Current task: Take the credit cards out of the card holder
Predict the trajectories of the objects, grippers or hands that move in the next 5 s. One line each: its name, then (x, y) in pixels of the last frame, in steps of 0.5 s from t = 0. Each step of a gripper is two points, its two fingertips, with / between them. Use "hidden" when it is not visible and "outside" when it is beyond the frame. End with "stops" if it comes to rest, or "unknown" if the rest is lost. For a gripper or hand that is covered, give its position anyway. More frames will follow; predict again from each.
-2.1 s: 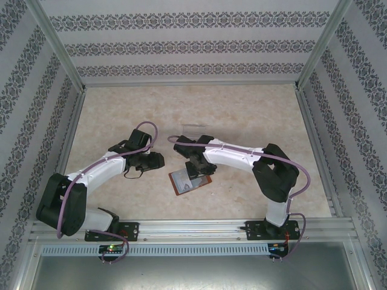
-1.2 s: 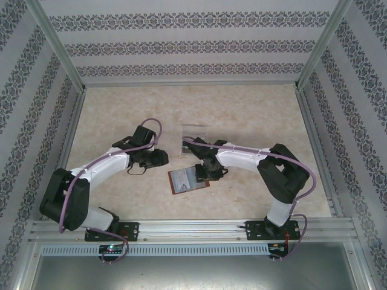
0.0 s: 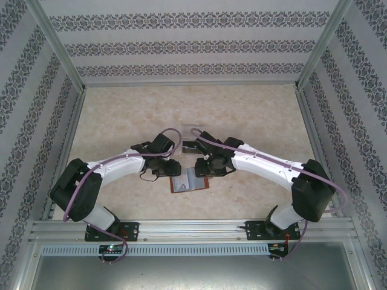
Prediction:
robot's left gripper: (170, 173)/(178, 173) (168, 180)/(176, 180) (168, 181)/(175, 181) (168, 181)/(175, 181) (167, 181)/(174, 180) (166, 178)/(173, 178) (169, 180)/(176, 179) stops
robot's right gripper: (200, 174)/(209, 173) (186, 175)/(192, 175) (180, 177)/(185, 177) (183, 178)/(188, 179) (186, 178)/(191, 178) (185, 174)/(189, 174) (183, 174)/(188, 175) (184, 176)/(188, 177) (183, 176)/(188, 177) (182, 173)/(184, 174) (183, 174)/(184, 174)

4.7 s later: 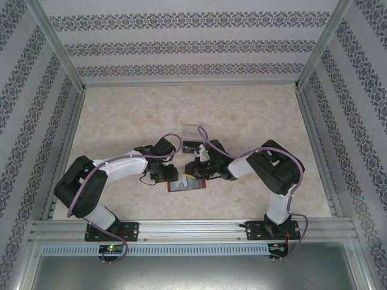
white patterned credit card: (181, 178) (184, 179) (187, 179) stops
robot's right gripper: (182, 173)/(183, 174) (186, 173)/(186, 174) (190, 173)/(191, 173) (195, 173)/(195, 173) (201, 172)/(202, 172) (191, 176)/(194, 177) stops

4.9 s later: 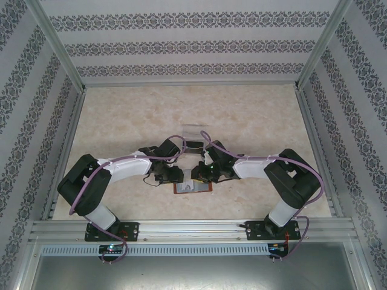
white patterned credit card: (187, 181) (187, 181) (192, 180) (199, 174) (201, 159) (200, 137) (197, 134) (194, 134) (193, 135) stops
robot's left gripper: (172, 182)/(180, 182) (173, 182)/(180, 182) (173, 182)/(180, 182) (172, 182)/(180, 182) (172, 182)/(181, 181) (166, 178)/(176, 177) (160, 175)/(169, 174) stops
robot's right gripper: (191, 178)/(193, 179) (191, 178)/(193, 180) (195, 178)/(195, 178) (204, 174)/(205, 174) (208, 156)/(208, 156) (202, 137)/(202, 136) (198, 133)/(198, 132) (194, 132)/(194, 131) (194, 132)/(194, 132) (195, 132)/(195, 132) (195, 137)/(195, 136)

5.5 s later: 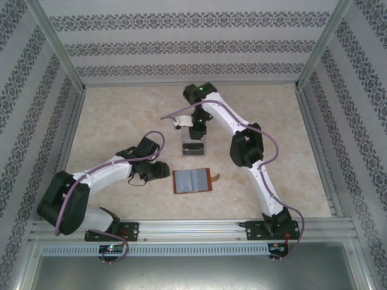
robot's left gripper: (158, 176)/(167, 174) (158, 176)/(167, 174) (158, 176)/(168, 174) (159, 171)/(168, 168) (160, 169)/(169, 167) (160, 168)/(169, 166) (157, 170)/(166, 168) (153, 168)/(162, 166) (153, 169)/(162, 167) stops
robot's right gripper: (194, 140)/(194, 137) (192, 136)/(192, 132) (188, 131)/(191, 126) (184, 149)/(188, 147) (183, 163)/(188, 162) (181, 174)/(187, 174) (174, 180)/(181, 180) (172, 183)/(179, 183) (176, 183)/(183, 183) (181, 183)/(190, 182) (189, 181)/(200, 179)

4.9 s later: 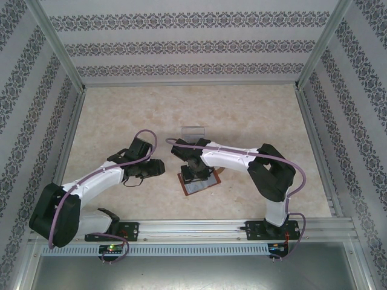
robot's left gripper: (153, 171)/(162, 169) (153, 171)/(163, 169) (154, 172)/(163, 170) (154, 172)/(163, 170) (154, 171)/(163, 170) (154, 171)/(163, 169) (156, 172)/(165, 170) (158, 173)/(167, 170) (159, 173)/(167, 171) (160, 172)/(169, 170) (173, 178)/(179, 178)
robot's right gripper: (188, 182)/(198, 180) (186, 180)/(197, 177) (175, 182)/(185, 180) (181, 182)/(191, 180) (190, 178)/(200, 175) (195, 176)/(205, 172) (196, 180)/(206, 178) (188, 182)/(199, 181) (178, 179)/(188, 179) (178, 181)/(188, 180) (188, 181)/(195, 180)

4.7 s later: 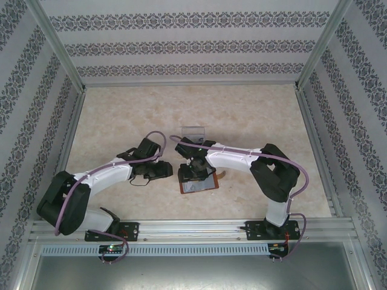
robot's left gripper: (163, 175)/(171, 173) (178, 180)/(182, 179) (180, 180)/(182, 179) (179, 180)/(181, 180) (179, 179)/(182, 178) (183, 177)/(187, 177) (182, 180)/(187, 180) stops
robot's right gripper: (183, 181)/(193, 180) (189, 181)/(196, 180) (193, 180)/(201, 179) (202, 177)/(211, 175) (205, 173)/(214, 172) (198, 175)/(206, 175) (194, 177)/(201, 178) (190, 177)/(197, 178) (191, 178)/(195, 179) (193, 178)/(198, 179) (194, 178)/(200, 179)

